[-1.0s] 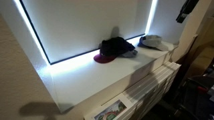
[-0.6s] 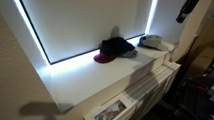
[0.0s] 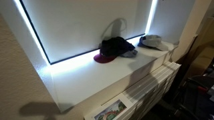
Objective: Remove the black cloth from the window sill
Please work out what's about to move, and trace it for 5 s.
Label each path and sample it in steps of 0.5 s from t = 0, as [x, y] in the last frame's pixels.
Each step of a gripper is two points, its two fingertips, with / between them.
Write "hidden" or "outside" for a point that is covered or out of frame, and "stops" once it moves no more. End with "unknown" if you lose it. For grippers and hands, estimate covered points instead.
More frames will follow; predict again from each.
black robot gripper: outside [145, 14]/[150, 14] [143, 20]/[147, 20] [119, 34]/[125, 34] [114, 37]/[121, 38] [115, 37]/[123, 37] [118, 39]/[126, 40] [119, 38]/[127, 39] [120, 37]/[127, 38] [118, 37]/[126, 39] [116, 38]/[124, 40]

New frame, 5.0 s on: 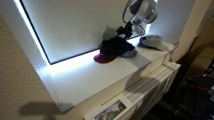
black cloth: [116, 47] [116, 47] [116, 47] [116, 47] [116, 47] [118, 45] [125, 36] [132, 27] [150, 27] [181, 45] hidden
black robot gripper: [116, 38]/[124, 40] [119, 39]/[126, 42] [121, 41]/[129, 44] [121, 41]/[128, 43] [121, 41]/[124, 42] [122, 40]/[123, 41] outside outside outside outside outside

